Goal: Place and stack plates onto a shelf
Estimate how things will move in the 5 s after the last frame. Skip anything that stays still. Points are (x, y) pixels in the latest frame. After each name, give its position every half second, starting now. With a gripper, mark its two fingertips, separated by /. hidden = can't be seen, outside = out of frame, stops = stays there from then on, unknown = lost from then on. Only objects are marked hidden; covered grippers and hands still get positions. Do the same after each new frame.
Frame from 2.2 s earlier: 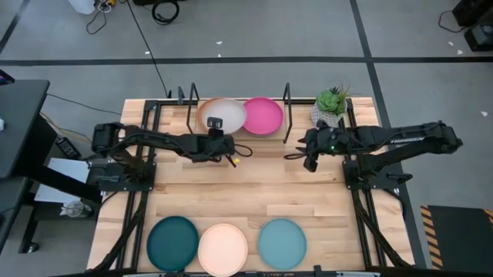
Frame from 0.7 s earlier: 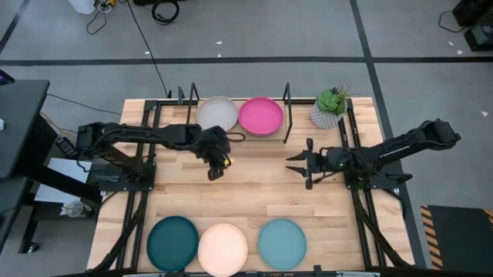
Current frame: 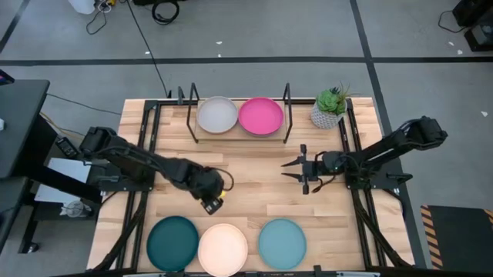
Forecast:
dark teal plate: (173, 244) (173, 244) (173, 244) (173, 244) (173, 244) (173, 246) (173, 249) (173, 249) (174, 250) (178, 248) (192, 229)
peach plate: (223, 250) (223, 250) (223, 250) (223, 250) (223, 250) (223, 250) (224, 250) (224, 250) (226, 250) (233, 247) (236, 245)
robot's left gripper: (208, 197)/(212, 203) (200, 229)/(207, 231) (200, 240)/(205, 243) (179, 236)/(184, 240) (183, 215)/(185, 221) (180, 214)/(180, 220) (182, 215)/(184, 221) (180, 218)/(182, 223) (180, 220)/(181, 225) (178, 223)/(178, 224) (179, 206)/(179, 206)
robot's right gripper: (281, 173)/(280, 167) (272, 178)/(271, 171) (268, 173)/(268, 166) (268, 175)/(267, 169) (269, 178)/(268, 172) (271, 184)/(269, 178) stops

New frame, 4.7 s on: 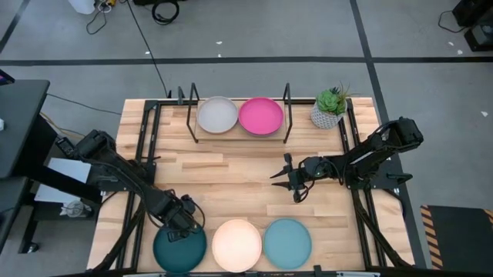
dark teal plate: (180, 247) (201, 216) (223, 190) (235, 186) (240, 194) (240, 195) (242, 192) (236, 195) (226, 199) (225, 198) (226, 191)
robot's left gripper: (174, 219)/(174, 220) (184, 197)/(185, 198) (201, 180)/(202, 181) (215, 175)/(215, 175) (220, 181)/(221, 181) (220, 181)/(221, 181) (224, 175)/(224, 176) (230, 172)/(230, 173) (223, 176)/(223, 177) (222, 181)/(222, 182) (217, 169)/(217, 169)

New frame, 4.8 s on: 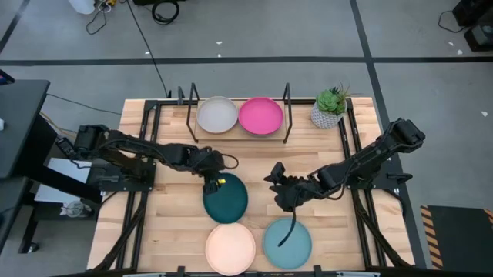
dark teal plate: (225, 198) (227, 181) (229, 165) (231, 158) (232, 155) (231, 155) (229, 157) (234, 161) (239, 165) (241, 165) (245, 163)
robot's left gripper: (220, 175)/(220, 176) (219, 158)/(219, 158) (218, 143)/(218, 143) (217, 139)/(217, 140) (218, 136)/(218, 137) (218, 136)/(218, 136) (216, 137)/(216, 138) (221, 142)/(221, 142) (226, 151)/(226, 151) (228, 147)/(228, 148) (230, 140)/(232, 143)
robot's right gripper: (270, 188)/(265, 180) (268, 178)/(262, 170) (275, 172)/(270, 163) (278, 175)/(271, 165) (277, 176)/(271, 165) (277, 176)/(271, 166) (277, 183)/(271, 172) (274, 185)/(267, 175) (276, 184)/(269, 174) stops

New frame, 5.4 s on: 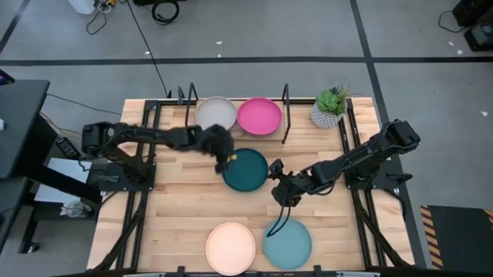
robot's left gripper: (233, 151)/(234, 156) (221, 176)/(221, 179) (214, 173)/(214, 177) (220, 171)/(220, 181) (221, 178)/(221, 188) (217, 180)/(218, 189) (222, 181)/(221, 190) (227, 182)/(226, 191) (235, 186)/(231, 197) (236, 184)/(233, 190) (233, 189)/(232, 190)
robot's right gripper: (273, 188)/(267, 178) (265, 191)/(259, 182) (263, 189)/(258, 184) (265, 187)/(265, 187) (265, 188)/(265, 188) (266, 193)/(266, 193) (263, 195)/(263, 195) (263, 196)/(263, 195) (263, 196)/(263, 196) (262, 198)/(262, 197) (264, 193)/(263, 188)

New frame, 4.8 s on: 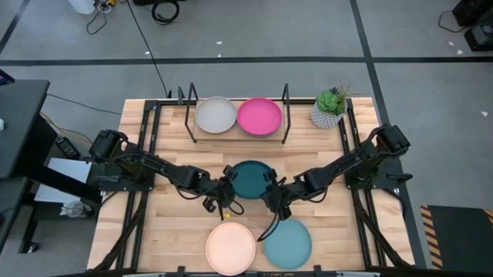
dark teal plate: (251, 179) (243, 169) (233, 136) (214, 110) (214, 114) (214, 113) (215, 113) (216, 113) (225, 107) (237, 105) (250, 112)
robot's left gripper: (234, 188)/(233, 190) (229, 186)/(228, 187) (226, 156)/(225, 158) (213, 130)/(213, 131) (213, 129)/(213, 133) (213, 132)/(214, 140) (211, 128)/(211, 135) (208, 129)/(208, 133) (211, 128)/(211, 129) (238, 129)/(238, 129) (248, 133)/(247, 133)
robot's right gripper: (262, 199)/(261, 197) (274, 188)/(274, 178) (279, 192)/(279, 182) (277, 193)/(278, 184) (276, 194)/(276, 184) (276, 194)/(276, 185) (274, 193)/(273, 183) stops

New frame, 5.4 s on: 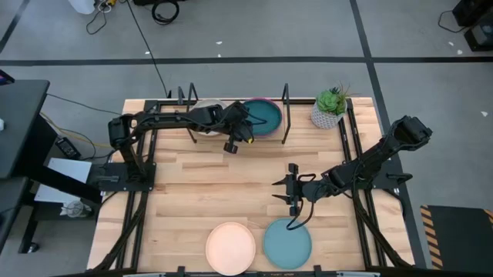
robot's left gripper: (249, 130)/(248, 134) (224, 123)/(225, 130) (223, 119)/(225, 125) (233, 116)/(234, 122) (224, 184)/(222, 190) (223, 220)/(223, 228) (230, 233)/(230, 241) (227, 236)/(225, 248) (239, 245)/(235, 256) (242, 246)/(236, 256) (244, 244)/(238, 253)

